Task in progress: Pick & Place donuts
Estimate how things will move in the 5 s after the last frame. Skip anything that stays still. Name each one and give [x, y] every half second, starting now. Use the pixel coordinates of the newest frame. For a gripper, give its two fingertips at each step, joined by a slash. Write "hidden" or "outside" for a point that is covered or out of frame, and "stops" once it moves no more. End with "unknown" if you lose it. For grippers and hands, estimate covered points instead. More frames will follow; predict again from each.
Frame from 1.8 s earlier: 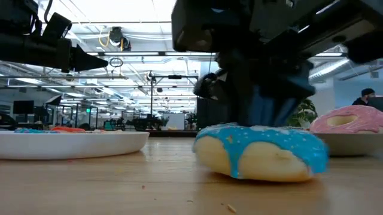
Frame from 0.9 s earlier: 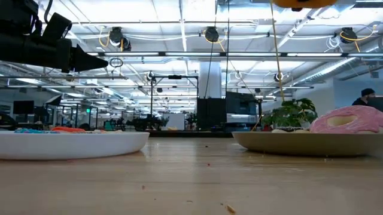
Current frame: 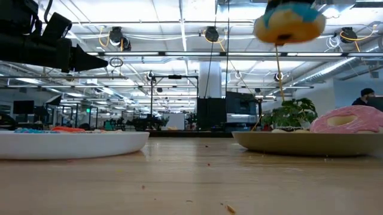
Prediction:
blue frosted donut: [290, 23] [271, 103] [278, 128] [272, 128] [273, 127] [269, 126] [259, 127] stops
robot's left gripper: [111, 63]/[111, 63] [111, 63]/[111, 63] [111, 62]/[111, 62] [111, 63]/[111, 63] [111, 63]/[111, 63] [111, 63]/[111, 63] [110, 65]/[111, 65] [110, 65]/[111, 65] [110, 62]/[111, 62] [110, 63]/[111, 63] [110, 49]/[111, 48]
robot's right gripper: [279, 34]/[279, 35] [263, 99]/[263, 99] [266, 118]/[266, 118] [267, 127]/[265, 128] [264, 116]/[261, 119] [267, 112]/[262, 116] [259, 98]/[254, 104] [248, 52]/[246, 64] [255, 54]/[254, 56] [279, 30]/[279, 30] [303, 35]/[303, 35]

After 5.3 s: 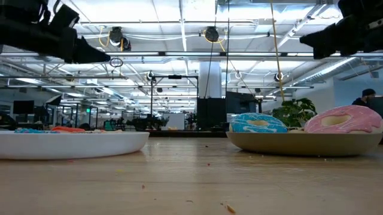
robot's left gripper: [113, 57]/[113, 57] [110, 31]/[110, 31] [89, 15]/[89, 15] [92, 44]/[92, 44] [92, 48]/[92, 48] [95, 51]/[94, 50] stops
robot's right gripper: [303, 31]/[303, 31] [302, 44]/[302, 44] [304, 49]/[304, 49] [303, 52]/[303, 52] [303, 53]/[303, 53] [303, 50]/[303, 50] stops

